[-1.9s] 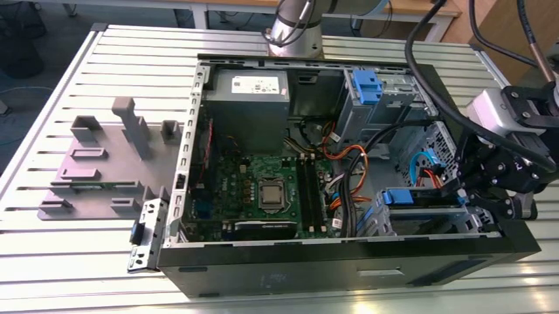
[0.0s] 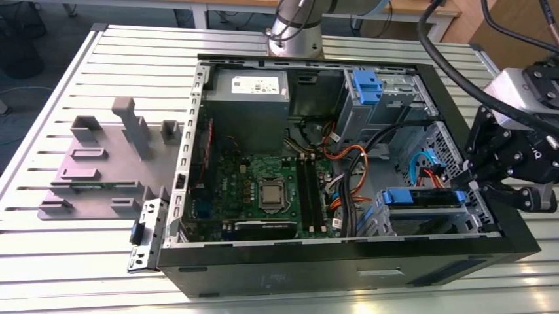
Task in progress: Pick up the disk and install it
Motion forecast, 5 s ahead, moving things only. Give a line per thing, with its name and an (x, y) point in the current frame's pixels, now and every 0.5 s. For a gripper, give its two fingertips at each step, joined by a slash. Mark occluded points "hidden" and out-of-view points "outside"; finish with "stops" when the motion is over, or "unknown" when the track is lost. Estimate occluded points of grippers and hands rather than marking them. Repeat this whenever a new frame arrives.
gripper: (461, 194)/(461, 194) (466, 190)/(466, 190) (471, 185)/(471, 185) (474, 182)/(474, 182) (474, 182)/(475, 182) (474, 182)/(475, 182) (473, 179)/(476, 184) (471, 172)/(479, 191) (470, 170)/(479, 194) (464, 171)/(473, 195) (460, 172)/(469, 195)

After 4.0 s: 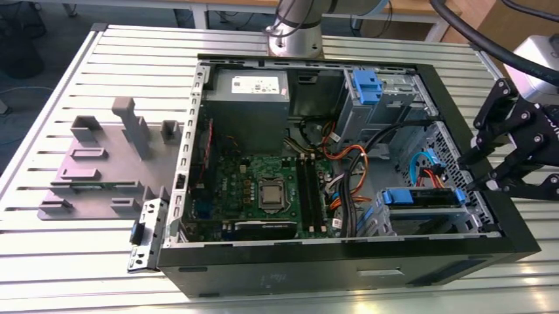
gripper: (470, 170)/(479, 194) (464, 171)/(473, 195) (460, 172)/(469, 195) (457, 171)/(466, 195) (453, 169)/(462, 192) (450, 170)/(459, 193) (447, 173)/(456, 196) (445, 175)/(454, 198) (443, 177)/(452, 200) (444, 180)/(451, 198) (446, 186)/(448, 191)

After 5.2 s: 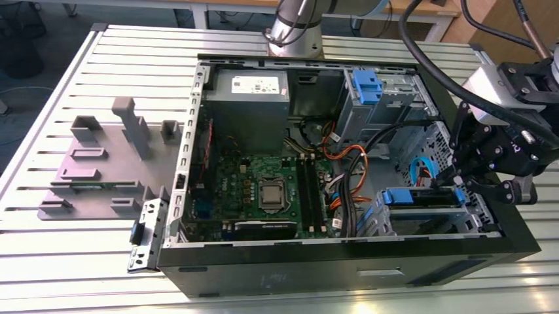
gripper: (447, 188)/(447, 189) (447, 188)/(447, 189) (445, 188)/(445, 189) (441, 189)/(441, 189) (441, 189)/(441, 190) (441, 191)/(441, 192) (440, 193)/(440, 194) (441, 195)/(441, 195) stops

